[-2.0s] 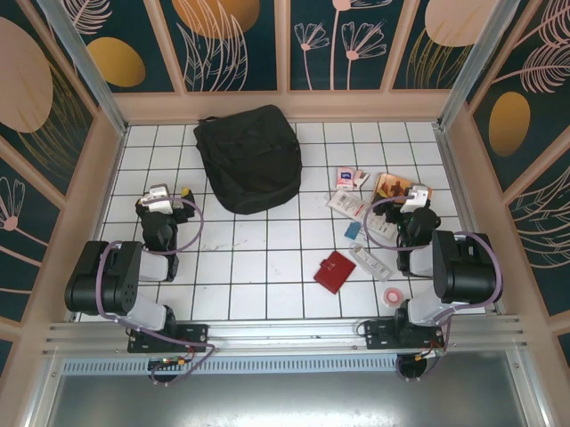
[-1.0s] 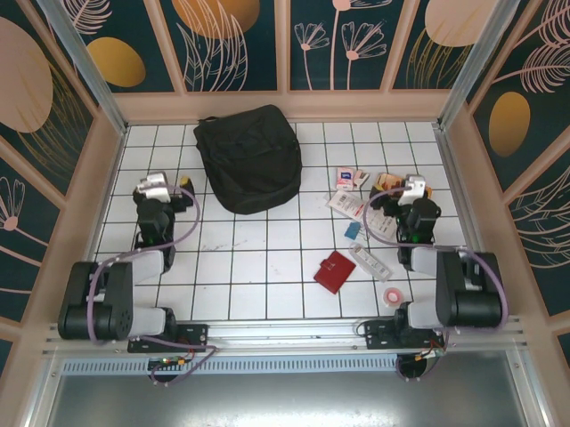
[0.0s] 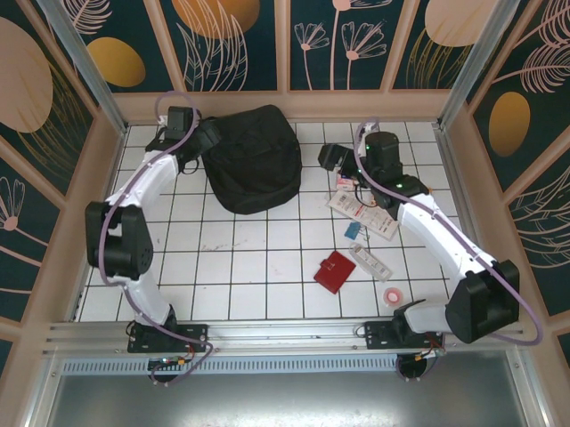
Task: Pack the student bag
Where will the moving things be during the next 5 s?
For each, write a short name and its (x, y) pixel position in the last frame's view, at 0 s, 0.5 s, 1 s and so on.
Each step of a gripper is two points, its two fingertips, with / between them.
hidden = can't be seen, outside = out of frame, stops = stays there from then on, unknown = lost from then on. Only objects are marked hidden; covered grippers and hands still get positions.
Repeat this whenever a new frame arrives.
black backpack: (250, 159) (253, 159) (255, 159) (269, 179) (271, 185) stops
left gripper: (201, 133)/(218, 135) (210, 149)/(221, 150) (219, 165)/(224, 165) (231, 176)/(235, 178) (233, 141)/(245, 144) (297, 156)/(302, 170) (309, 170)/(297, 190) (314, 174)/(301, 192) (314, 176)/(301, 193) (316, 175)/(307, 187) (316, 176)/(312, 182)
right gripper: (321, 158)/(335, 160) (316, 168)/(327, 165) (312, 177)/(319, 169) (312, 181)/(319, 171) (316, 180)/(323, 170) (328, 177)/(335, 169) (331, 177)/(338, 168) (330, 179)/(337, 170) (330, 181)/(337, 172) stops

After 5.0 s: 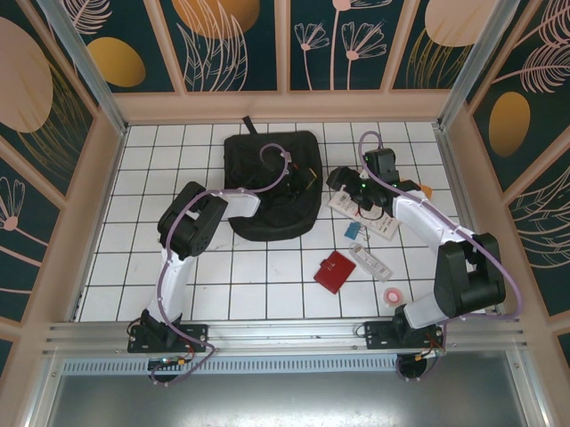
black backpack: (273, 185) (270, 189) (267, 193) (264, 196) (265, 198) (265, 198) (268, 198) (271, 198) stops
left gripper: (316, 176)/(312, 182) (303, 197)/(300, 203) (289, 217)/(289, 224) (280, 224)/(280, 231) (279, 223)/(279, 230) (278, 223)/(278, 229) (287, 214)/(286, 222) (298, 205)/(296, 213) (310, 195)/(305, 204) (314, 187)/(308, 200) (317, 185)/(313, 199)
right gripper: (327, 182)/(334, 173) (312, 178)/(324, 174) (298, 173)/(315, 174) (281, 187)/(299, 187) (287, 202)/(299, 200) (290, 205)/(300, 203) (298, 202)/(306, 197) (308, 197)/(314, 191) (318, 192)/(322, 184) (318, 196)/(321, 188) (319, 197)/(321, 189)

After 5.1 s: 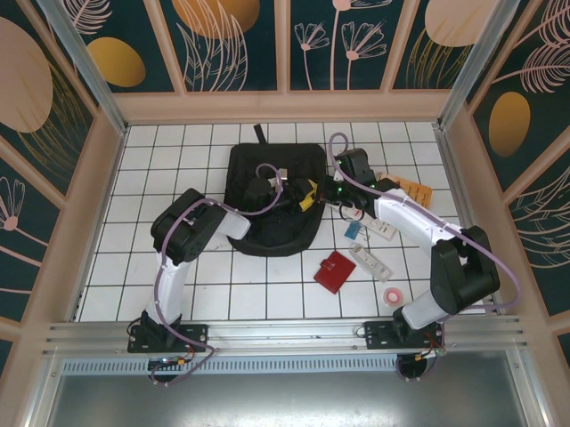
black backpack: (274, 197) (273, 199) (273, 199) (273, 199) (273, 199) (273, 199) (273, 199) (274, 197) (275, 194) (273, 190) (270, 186)
left gripper: (317, 185)/(313, 199) (316, 183)/(314, 198) (321, 183)/(314, 199) (319, 185)/(314, 200) (316, 196)/(313, 203) (315, 198)/(312, 203) (314, 199)/(311, 204) (309, 203)/(307, 208) (301, 209)/(299, 213) (292, 212)/(291, 216) (284, 215)/(283, 219)
right gripper: (319, 197)/(322, 189) (315, 192)/(318, 183) (323, 188)/(327, 179) (323, 188)/(326, 178) (325, 189)/(329, 179) (321, 190)/(324, 183) (318, 190)/(320, 187) (320, 189)/(321, 187) (321, 186)/(323, 183) (320, 179)/(322, 176) (318, 172)/(320, 168)

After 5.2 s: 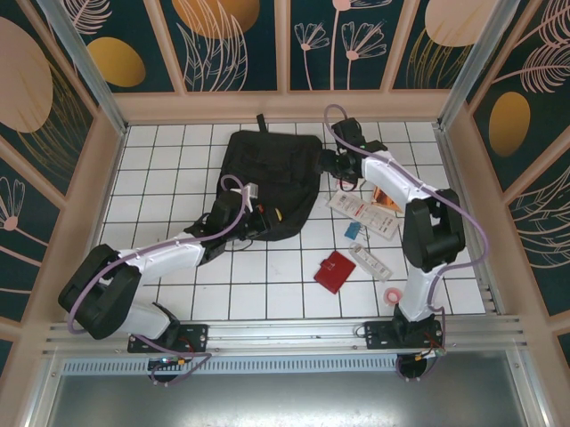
black backpack: (269, 184) (258, 189) (249, 195) (248, 198) (248, 198) (249, 195) (252, 191) (251, 190) (250, 190) (249, 189) (235, 193)
left gripper: (281, 216)/(279, 221) (293, 213)/(292, 217) (304, 210)/(302, 214) (303, 211)/(301, 215) (301, 212)/(299, 217) (293, 217)/(291, 221) (278, 225)/(277, 230) (271, 228)/(270, 232) (266, 229)/(265, 234) (266, 230)/(264, 234) (273, 226)/(272, 230)
right gripper: (317, 168)/(319, 165) (290, 161)/(292, 157) (280, 155)/(283, 150) (302, 174)/(306, 169) (301, 199)/(304, 194) (302, 194)/(304, 190) (305, 192)/(307, 187) (299, 195)/(302, 188) (292, 200)/(296, 190) (297, 210)/(299, 204) (291, 193)/(292, 188)

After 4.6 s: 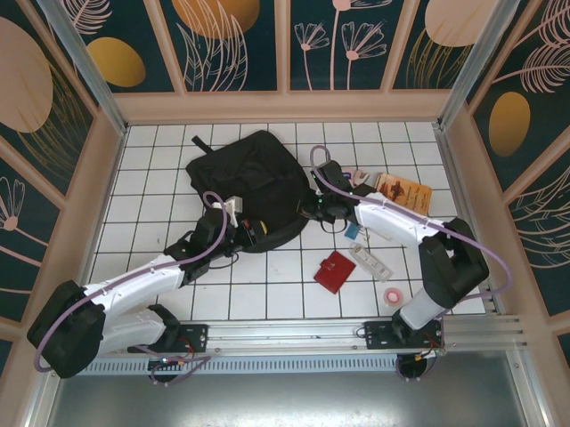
black backpack: (249, 189) (232, 194) (228, 197) (228, 197) (227, 197) (225, 198) stops
left gripper: (266, 230)/(265, 234) (275, 225)/(273, 230) (279, 222)/(277, 226) (279, 222)/(277, 227) (276, 224)/(275, 228) (270, 226)/(268, 231) (265, 229)/(263, 233) stops
right gripper: (298, 212)/(300, 207) (289, 188)/(290, 184) (292, 190)/(296, 181) (285, 205)/(288, 198) (279, 213)/(282, 208) (274, 211)/(278, 204) (270, 212)/(275, 204) (272, 218)/(278, 220) (270, 210)/(282, 216) (264, 205)/(294, 223) (270, 213)/(288, 225)

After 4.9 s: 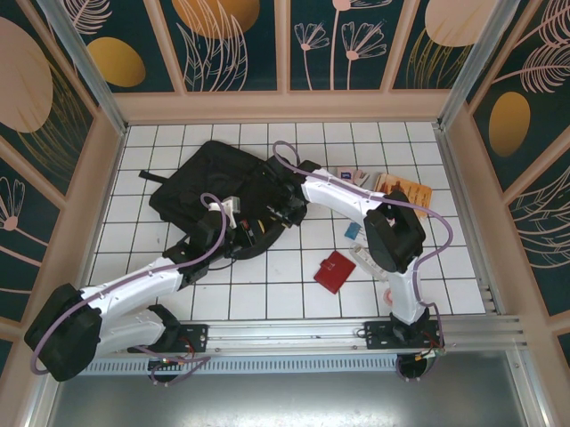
left gripper: (264, 230)/(262, 234) (264, 230)/(262, 234) (257, 228)/(255, 232) (252, 227)/(250, 231) (252, 226)/(250, 231) (253, 225)/(252, 230) (255, 226)/(253, 231) (262, 219)/(260, 224) (270, 210)/(268, 214) (256, 213)/(255, 218) (255, 214)/(253, 219)
right gripper: (269, 213)/(289, 226) (272, 213)/(287, 222) (278, 208)/(288, 215) (283, 203)/(290, 207) (286, 190)/(293, 194) (269, 211)/(291, 228) (270, 220)/(286, 232) (273, 210)/(283, 217) (274, 197)/(281, 200) (273, 198)/(281, 201) (276, 189)/(282, 192)

